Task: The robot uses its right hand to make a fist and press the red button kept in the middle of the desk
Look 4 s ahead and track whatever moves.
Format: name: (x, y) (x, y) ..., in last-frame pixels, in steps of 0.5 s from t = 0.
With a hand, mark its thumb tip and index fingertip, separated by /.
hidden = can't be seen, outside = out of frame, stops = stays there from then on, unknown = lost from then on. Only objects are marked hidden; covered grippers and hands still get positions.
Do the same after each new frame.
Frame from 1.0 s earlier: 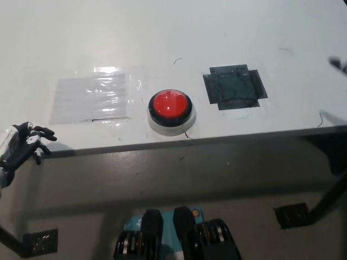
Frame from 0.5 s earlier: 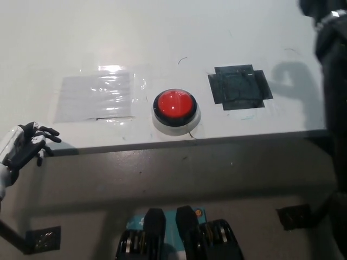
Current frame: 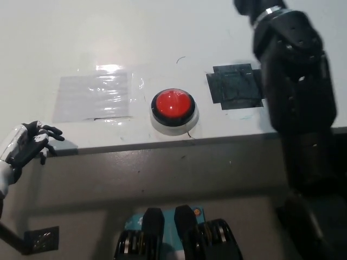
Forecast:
left robot hand: (48, 138)/(62, 133) (49, 135)/(63, 129) (50, 130)/(64, 124) (50, 125)/(65, 119) (51, 121)/(66, 115) (51, 121)/(66, 115) (51, 126)/(66, 121) (49, 131)/(63, 125) (42, 138)/(57, 132)
right robot hand: outside (135, 58)/(151, 42) (139, 70)/(155, 54) (142, 85)/(157, 70) (144, 90)/(159, 75) (144, 89)/(158, 71) (144, 40)/(160, 22) (185, 9)/(202, 0) (285, 15)/(305, 0)

